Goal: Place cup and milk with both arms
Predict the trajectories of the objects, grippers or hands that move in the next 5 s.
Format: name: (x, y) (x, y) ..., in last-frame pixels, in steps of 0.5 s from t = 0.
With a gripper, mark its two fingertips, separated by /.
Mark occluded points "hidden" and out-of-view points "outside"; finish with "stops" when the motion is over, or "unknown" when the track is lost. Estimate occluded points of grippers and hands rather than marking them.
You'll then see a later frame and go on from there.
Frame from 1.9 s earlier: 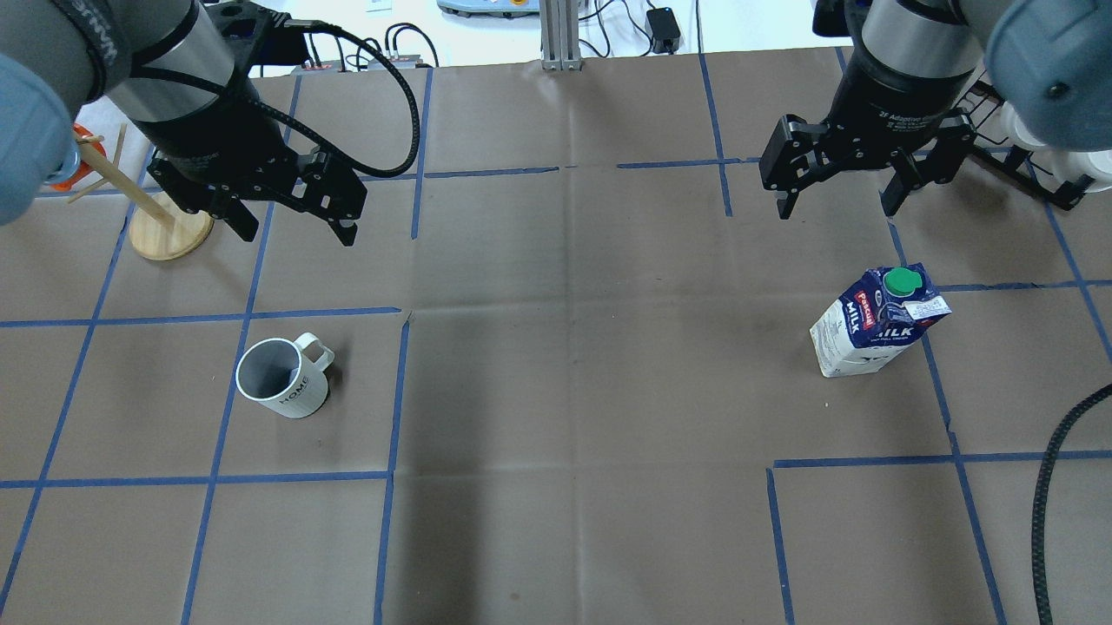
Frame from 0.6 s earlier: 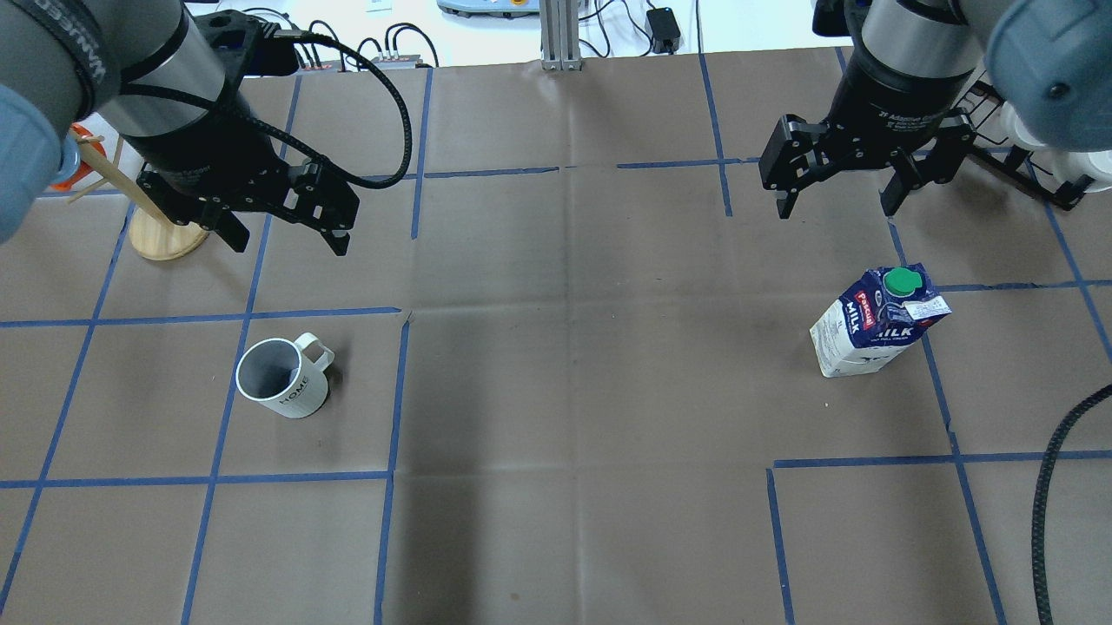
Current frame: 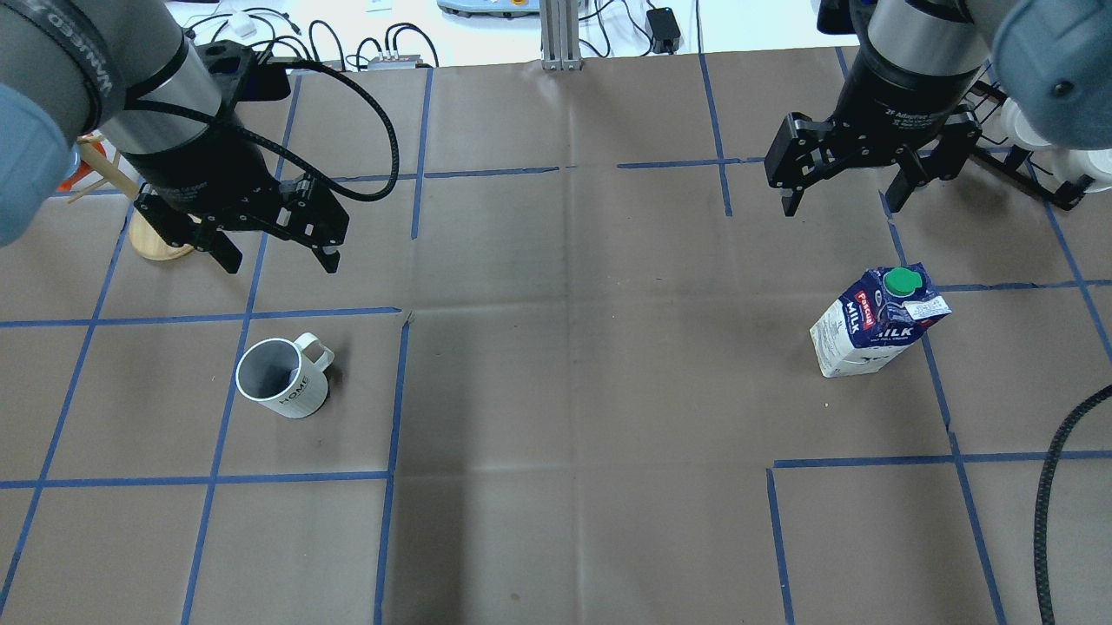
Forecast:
white mug: (285, 377) (285, 377) (285, 377) (285, 377) (285, 377) (289, 372) (295, 344) (363, 273) (457, 210) (519, 185) (527, 190)
robot's left gripper: (240, 267)/(329, 266) (215, 307)/(291, 311) (187, 338)/(256, 346) (204, 339)/(265, 351) (218, 348)/(276, 359) (242, 361)/(271, 366) (257, 345)/(260, 345) (317, 268)/(320, 268) (436, 195)/(438, 195) (490, 181)/(492, 181) (498, 189)/(500, 189)

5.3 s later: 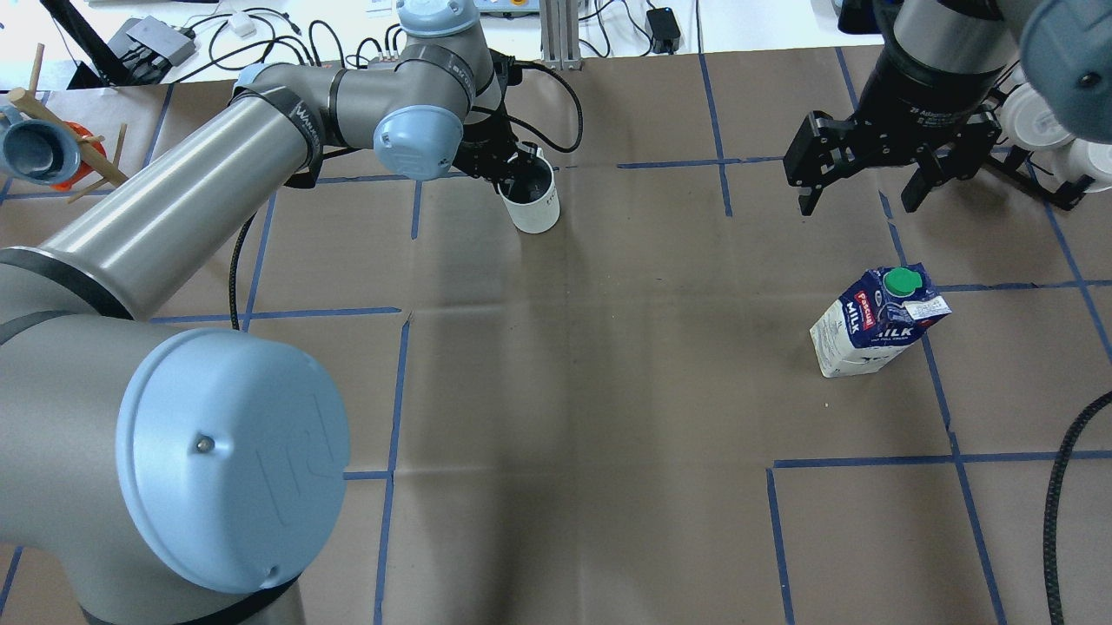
blue and white milk carton: (876, 323) (876, 323) (876, 323) (876, 323) (876, 323) (876, 323) (876, 323) (876, 323) (876, 323) (876, 322) (878, 287)
robot's left gripper: (500, 190)/(502, 190) (501, 193)/(504, 193) (468, 181)/(514, 183) (362, 190)/(431, 196) (249, 259)/(332, 263) (203, 350)/(298, 357) (193, 434)/(289, 436) (181, 408)/(276, 406) (220, 351)/(313, 357) (243, 339)/(334, 351) (254, 316)/(343, 330)
robot's right gripper: (808, 207)/(902, 205) (807, 207)/(902, 205) (807, 207)/(902, 205) (828, 210)/(921, 206) (899, 233)/(986, 223) (900, 262)/(979, 252) (881, 269)/(956, 261) (865, 289)/(938, 281) (861, 294)/(931, 291) (870, 294)/(915, 292) (885, 267)/(923, 265)

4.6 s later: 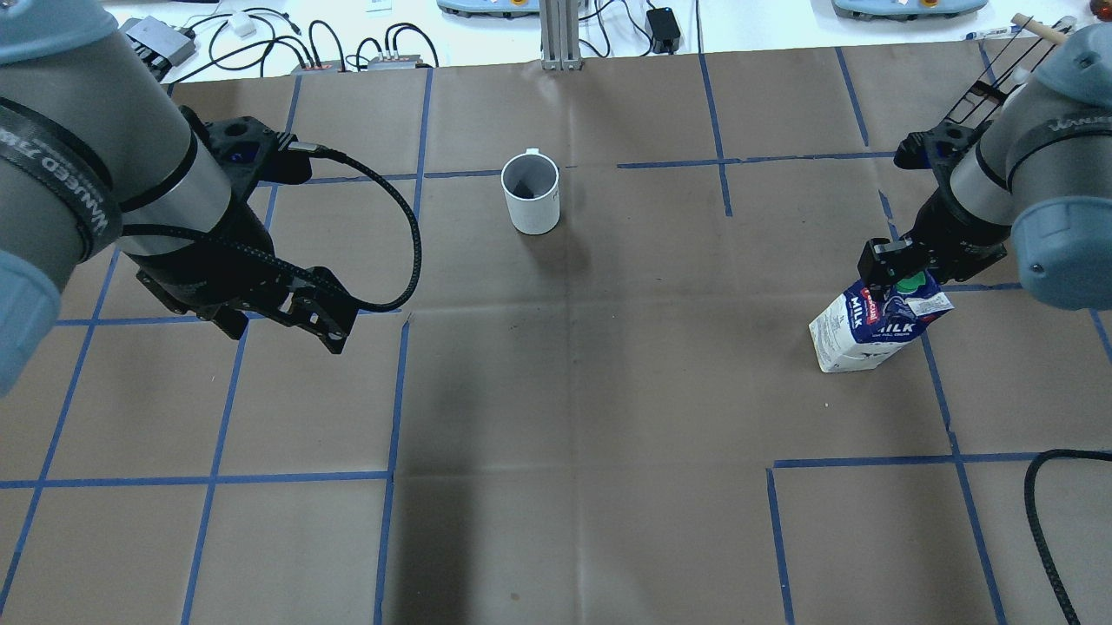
blue and white milk carton: (876, 321) (879, 277) (883, 233) (751, 174) (644, 155) (592, 160) (590, 167) stops
robot's right gripper: (874, 293)/(911, 291) (891, 254)/(930, 251) (880, 198)/(922, 196) (737, 138)/(778, 137) (609, 115)/(645, 116) (576, 132)/(609, 132) (574, 139)/(607, 138) (563, 123)/(628, 122) (605, 94)/(678, 87) (716, 111)/(803, 99) (782, 189)/(876, 181)

